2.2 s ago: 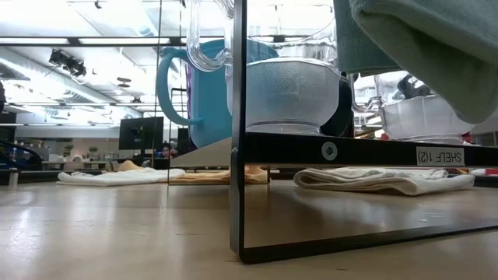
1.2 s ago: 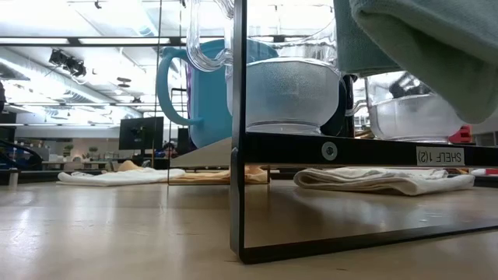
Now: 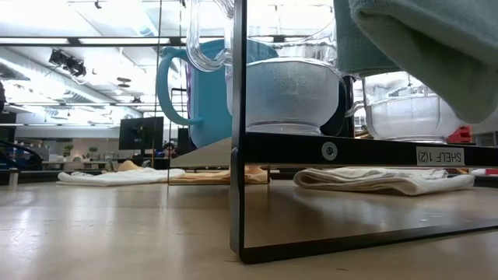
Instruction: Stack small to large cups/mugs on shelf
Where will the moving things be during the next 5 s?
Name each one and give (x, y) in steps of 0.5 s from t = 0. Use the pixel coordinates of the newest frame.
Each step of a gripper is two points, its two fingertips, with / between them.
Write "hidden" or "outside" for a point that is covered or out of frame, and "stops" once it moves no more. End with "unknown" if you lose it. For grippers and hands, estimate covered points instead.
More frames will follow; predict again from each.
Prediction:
robot's right gripper: outside outside outside outside (444, 9)/(444, 10) (423, 24)/(423, 24) (394, 56)/(394, 56) (392, 63)/(391, 63) stops

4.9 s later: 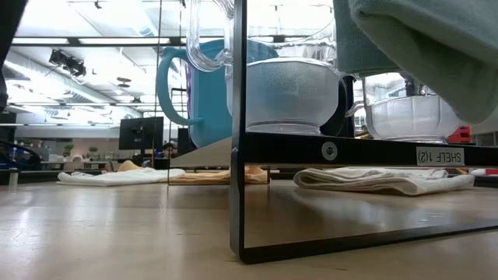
robot's left gripper: outside outside outside outside outside (129, 19)/(129, 18) (137, 51)/(136, 50) (136, 51)/(136, 50) (139, 48)/(139, 48) (140, 55)/(139, 53) (141, 57)/(138, 54)

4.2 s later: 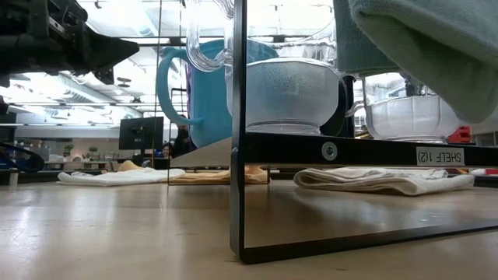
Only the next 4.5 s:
robot's left gripper: (139, 48)/(139, 48) (141, 56)/(138, 52) stops

